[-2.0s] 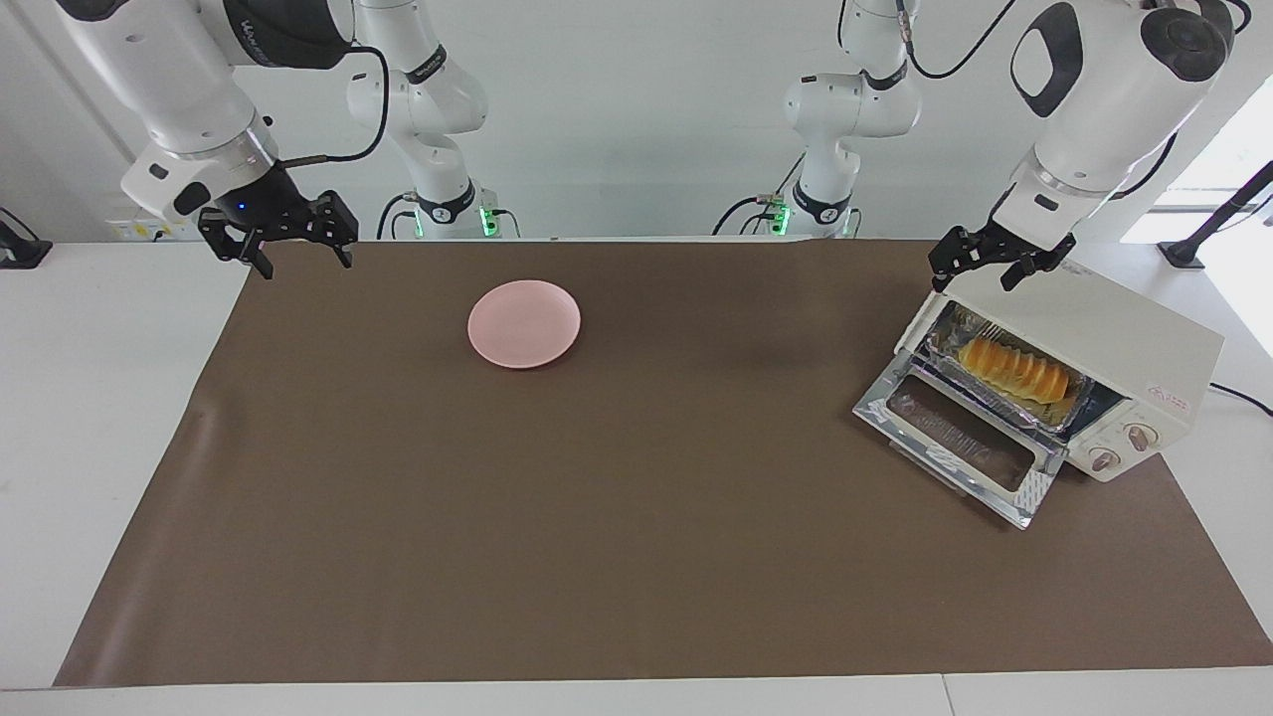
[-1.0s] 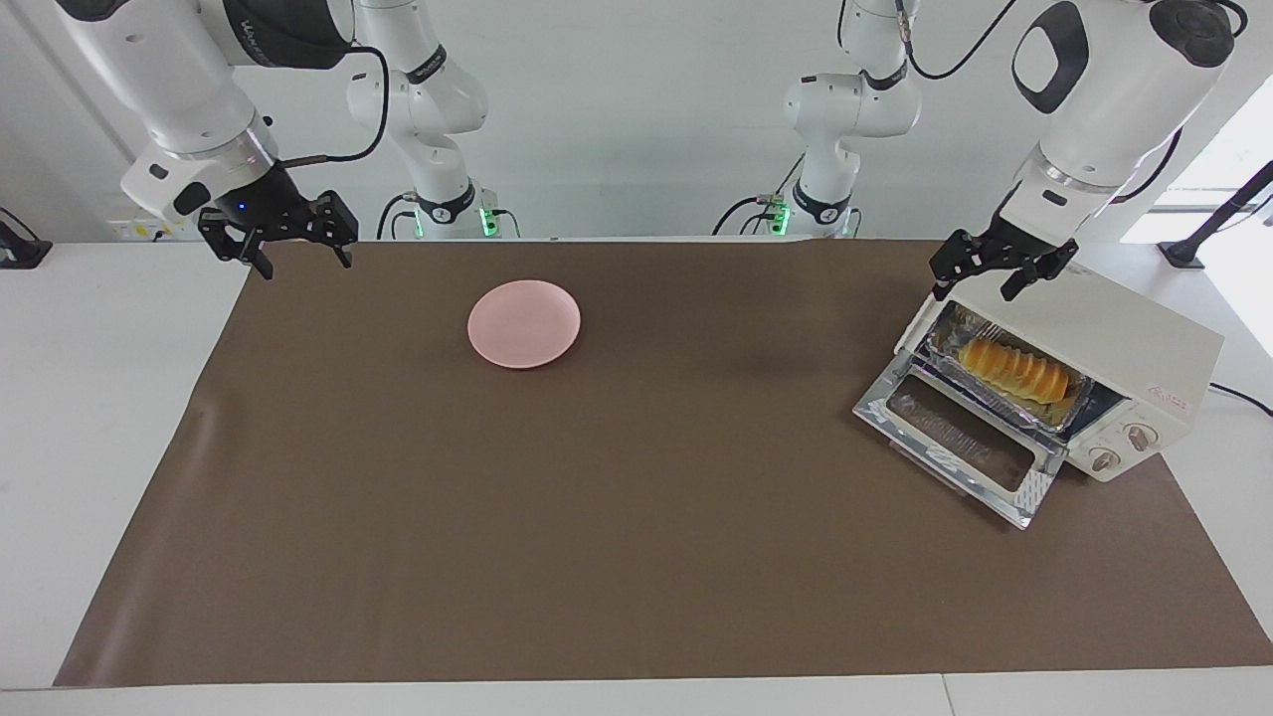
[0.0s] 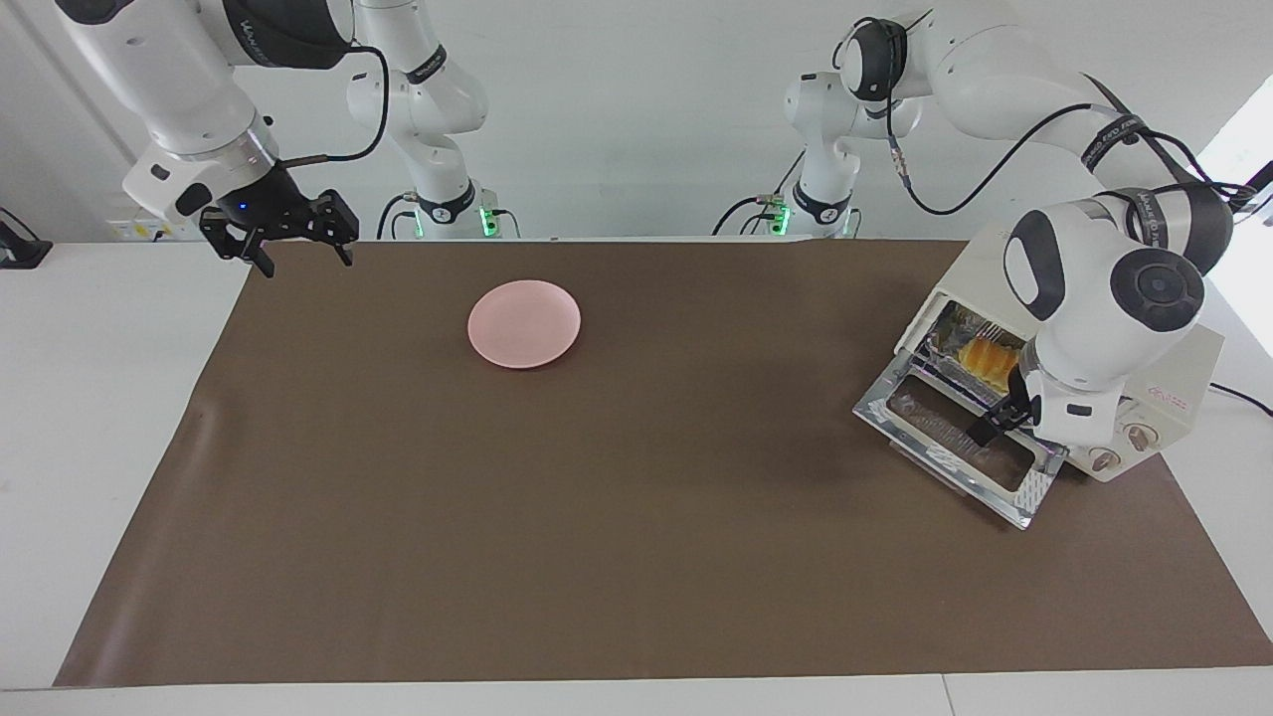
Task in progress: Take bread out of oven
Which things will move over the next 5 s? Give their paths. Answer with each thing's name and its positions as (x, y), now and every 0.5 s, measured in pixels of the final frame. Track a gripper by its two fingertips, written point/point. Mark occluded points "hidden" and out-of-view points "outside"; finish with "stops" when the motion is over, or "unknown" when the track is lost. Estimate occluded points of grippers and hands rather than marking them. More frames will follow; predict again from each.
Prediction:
ridged golden bread: (1014, 370) (1014, 370) (1014, 370) (1013, 371) (1006, 381) (974, 424) (770, 439) (676, 416) (685, 425) stops
foil tray: (1002, 368) (1002, 368) (1002, 368) (1002, 369) (996, 378) (962, 418) (770, 427) (674, 404) (681, 415) stops
robot's left gripper: (986, 437)/(1036, 402) (980, 434)/(1020, 393) (970, 427)/(1009, 386) (964, 417)/(987, 393) (965, 408)/(972, 401) (921, 431)/(922, 430) (720, 432)/(721, 432) (628, 405)/(629, 405) (648, 426)/(685, 417) (814, 401)/(864, 370) (942, 349)/(996, 324)
robot's right gripper: (272, 270)/(345, 260) (271, 269)/(344, 259) (271, 268)/(344, 258) (272, 266)/(344, 256) (271, 266)/(344, 256) (272, 266)/(344, 256) (272, 266)/(344, 256) (273, 266)/(345, 256) (273, 266)/(346, 256) (338, 292)/(409, 283) (475, 359)/(540, 350)

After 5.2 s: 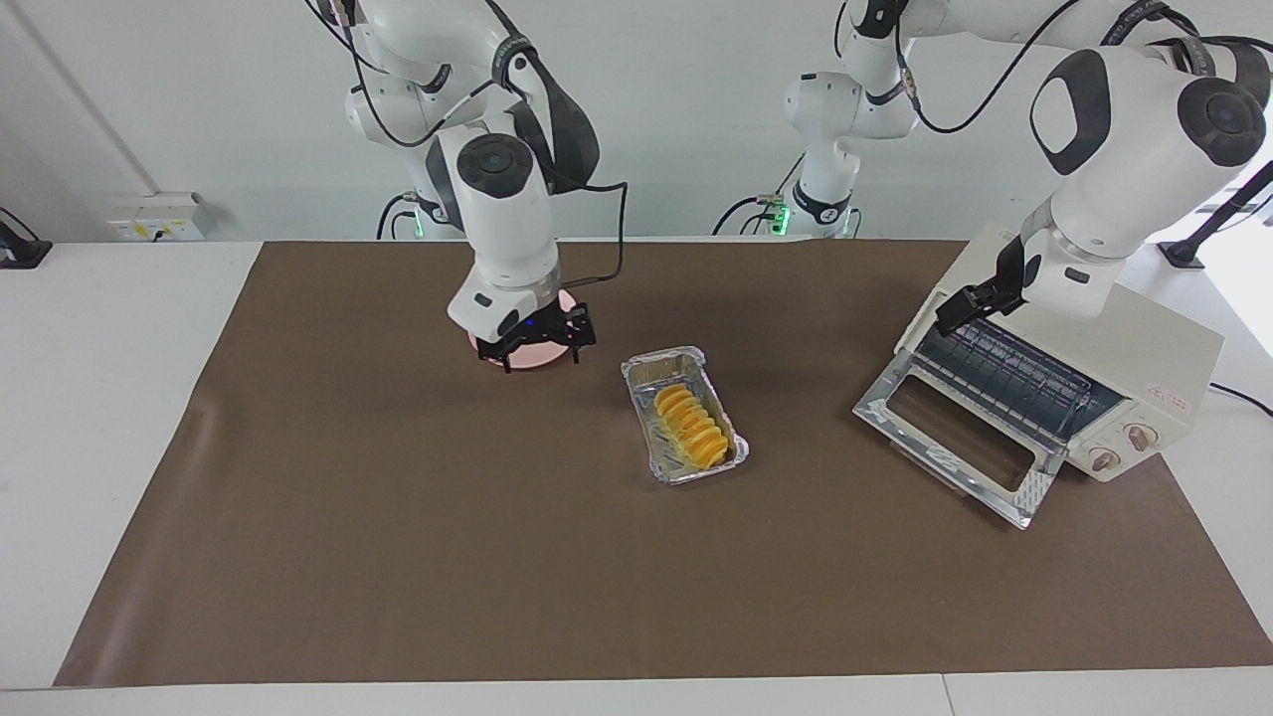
ridged golden bread: (690, 426) (690, 426) (690, 426) (690, 426) (680, 430) (644, 434) (551, 449) (486, 485) stops
foil tray: (684, 416) (684, 416) (684, 416) (682, 416) (674, 419) (638, 421) (541, 435) (474, 469) (469, 479) stops
robot's left gripper: (948, 328)/(1004, 308) (947, 284)/(1005, 269) (929, 278)/(987, 266) (943, 278)/(1003, 272) (931, 277)/(993, 273) (942, 275)/(1004, 270) stops
robot's right gripper: (512, 368)/(574, 360) (595, 419)/(652, 414) (608, 438)/(661, 432) (615, 444)/(647, 440) (631, 443)/(632, 443) (604, 432)/(605, 432) (489, 448)/(490, 448) (423, 485)/(424, 485) (433, 496)/(435, 496) (405, 481)/(450, 480) (415, 461)/(476, 463)

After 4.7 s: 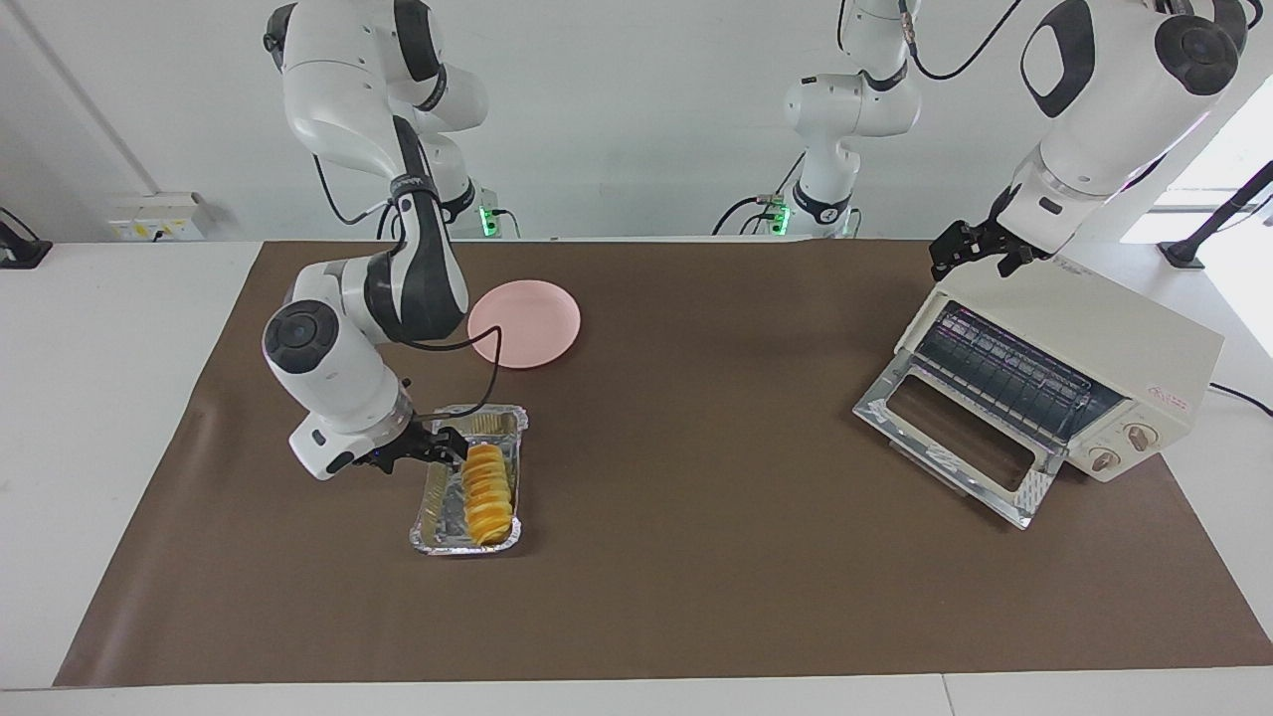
ridged golden bread: (485, 493) (485, 493) (485, 493) (480, 495) (477, 495) (465, 484) (460, 444) (474, 355) (515, 316) (515, 326) (526, 327)
robot's right gripper: (392, 467)/(452, 467) (432, 465)/(492, 467) (439, 478)/(498, 481) (448, 484)/(494, 488) (469, 488)/(477, 488) (456, 473)/(462, 473) (451, 436)/(458, 437) (463, 337)/(470, 337) (511, 300)/(517, 300) (509, 317)/(514, 318) (526, 316)/(532, 316)

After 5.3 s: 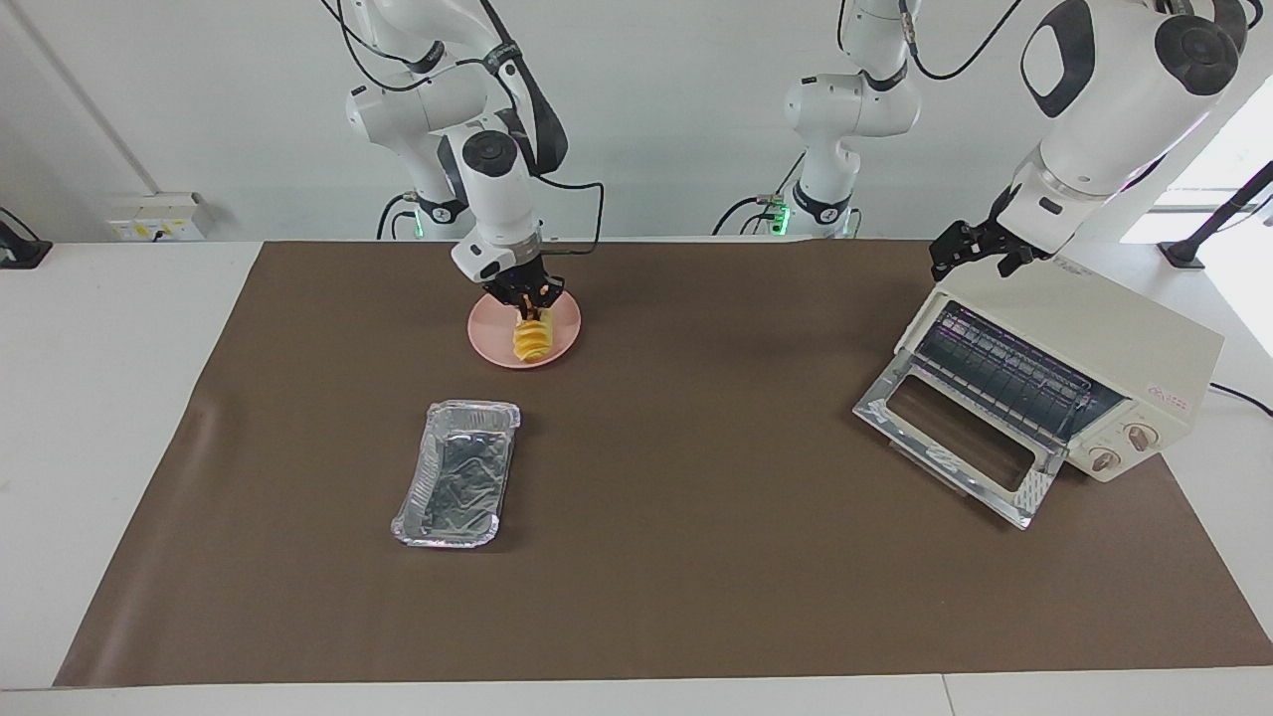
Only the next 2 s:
robot's right gripper: (526, 317)/(536, 317) (509, 311)/(556, 314) (429, 321)/(488, 321) (317, 267)/(387, 257) (270, 250)/(347, 243)

